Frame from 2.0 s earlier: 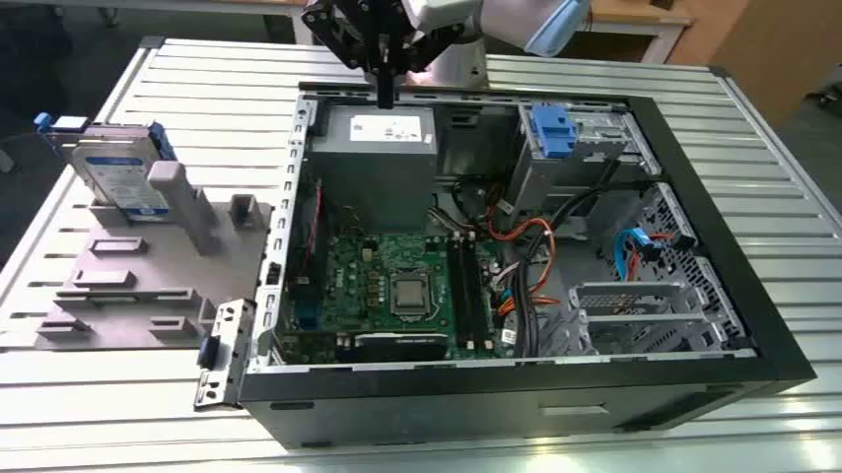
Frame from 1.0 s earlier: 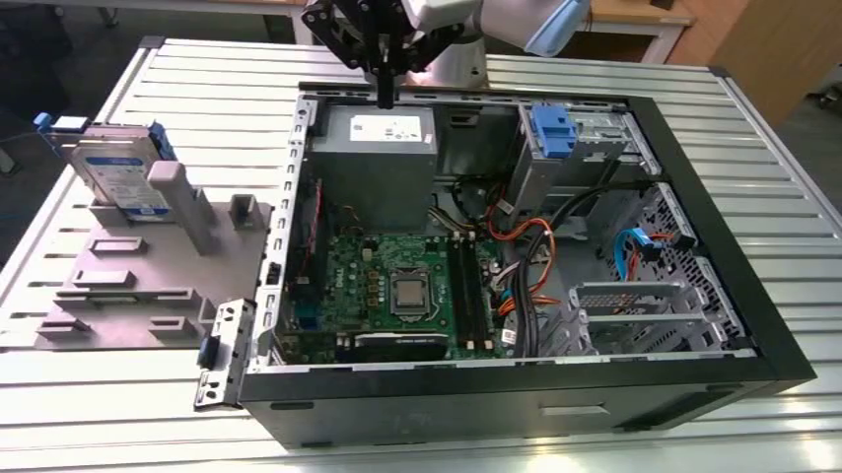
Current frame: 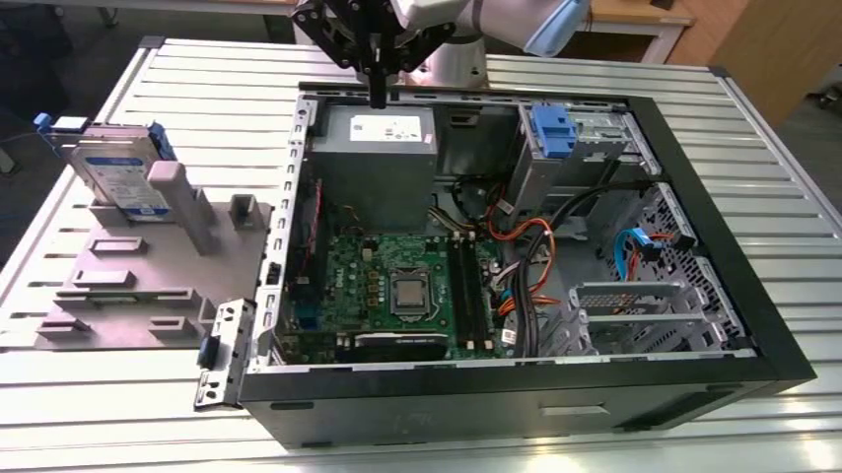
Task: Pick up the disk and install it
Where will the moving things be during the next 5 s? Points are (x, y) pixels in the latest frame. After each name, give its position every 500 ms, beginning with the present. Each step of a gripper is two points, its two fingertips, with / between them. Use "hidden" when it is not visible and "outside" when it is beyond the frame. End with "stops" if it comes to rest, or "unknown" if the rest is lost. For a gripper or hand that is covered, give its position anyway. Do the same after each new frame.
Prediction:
black robot gripper: (375, 106)/(383, 106) (375, 106)/(383, 106) (374, 106)/(382, 106) (370, 106)/(378, 106) (364, 106)/(372, 106) (364, 106)/(372, 106) (362, 106)/(370, 106) (357, 106)/(365, 106) (351, 106)/(359, 106) (345, 106)/(353, 106) (341, 106)/(349, 106)

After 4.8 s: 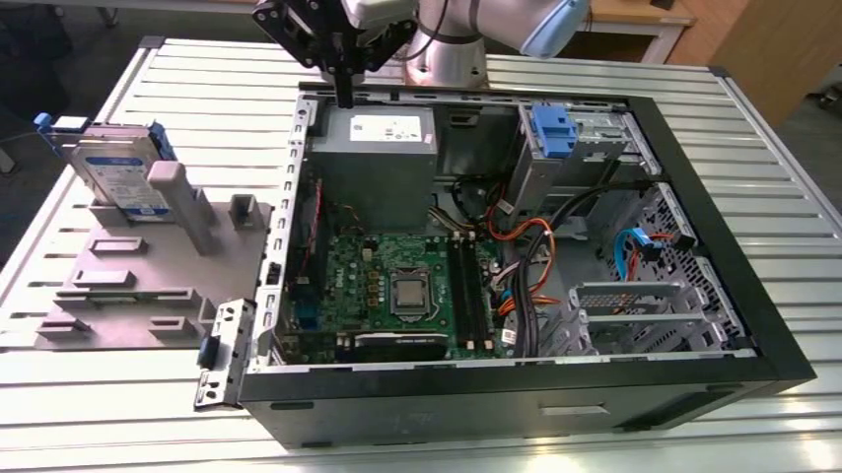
black robot gripper: (342, 106)/(350, 106) (339, 106)/(347, 106) (336, 106)/(344, 106) (334, 106)/(342, 106) (333, 106)/(341, 106) (333, 106)/(341, 106) (329, 106)/(337, 106) (325, 106)/(333, 106) (322, 106)/(330, 106) stops

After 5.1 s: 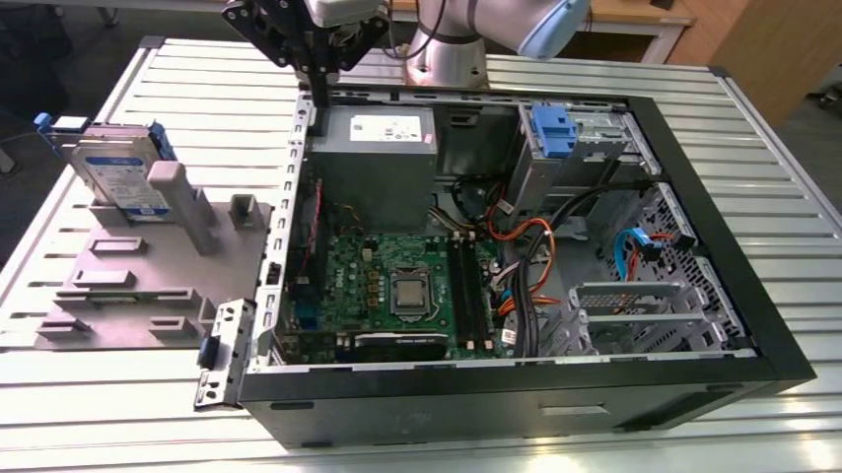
black robot gripper: (317, 105)/(325, 105) (312, 105)/(319, 105) (305, 105)/(313, 105) (300, 105)/(307, 105) (298, 105)/(305, 105) (296, 105)/(304, 105) (294, 105)/(302, 105) (290, 105)/(298, 105) (282, 105)/(290, 105) (276, 105)/(284, 105) (272, 105)/(280, 105)

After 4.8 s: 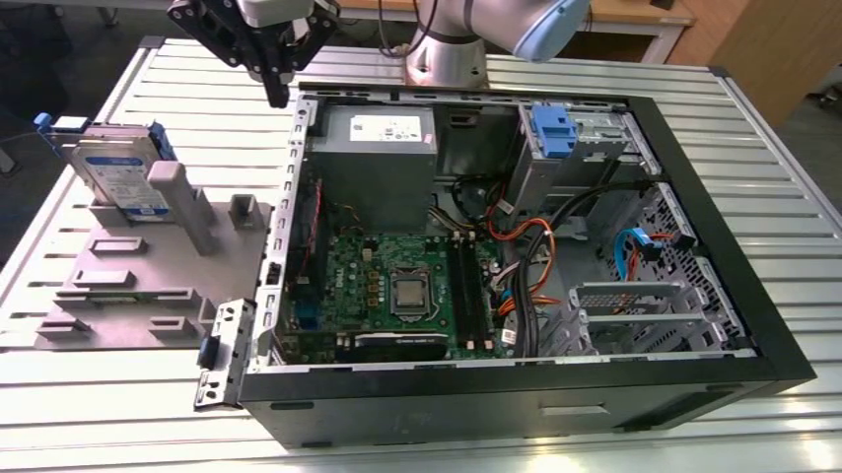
black robot gripper: (274, 105)/(282, 105) (270, 105)/(277, 105) (265, 105)/(273, 105) (259, 105)/(266, 105) (252, 105)/(260, 105) (247, 105)/(255, 105) (243, 105)/(251, 105) (241, 105)/(249, 105) (238, 106)/(246, 106) (233, 106)/(241, 106) (228, 107)/(235, 107)

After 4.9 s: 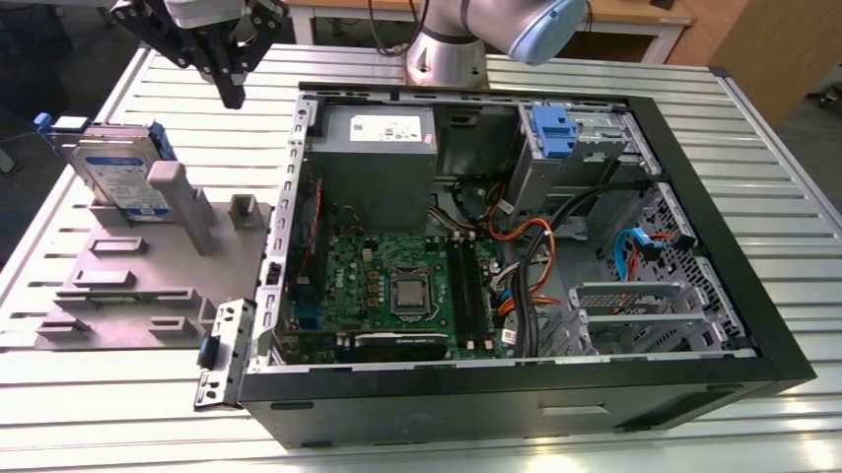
black robot gripper: (229, 106)/(237, 106) (222, 108)/(230, 108) (217, 109)/(224, 109) (212, 110)/(220, 110) (209, 111)/(216, 111) (205, 112)/(213, 112) (200, 112)/(208, 112) (193, 113)/(201, 113) (188, 114)/(196, 114) (183, 115)/(191, 115) (177, 115)/(185, 115)

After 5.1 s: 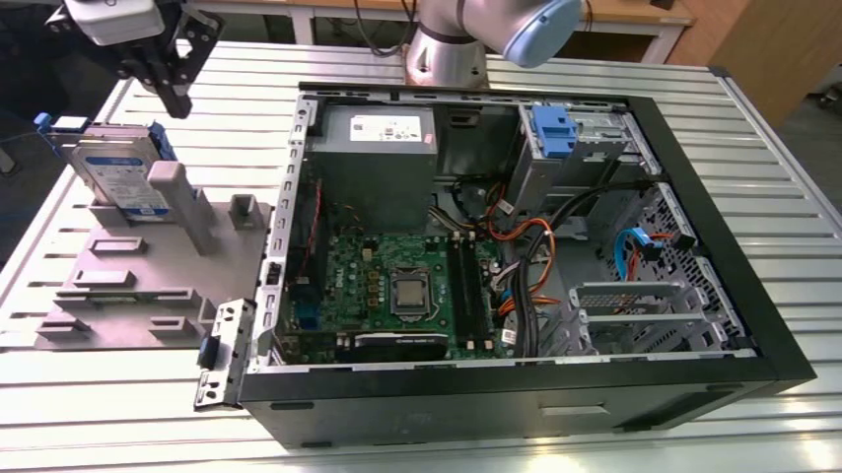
black robot gripper: (176, 116)/(184, 116) (171, 117)/(179, 117) (166, 117)/(174, 117) (161, 118)/(169, 118) (156, 119)/(164, 119) (151, 120)/(159, 120) (146, 121)/(154, 121) (142, 121)/(150, 121) (137, 122)/(145, 122) stops

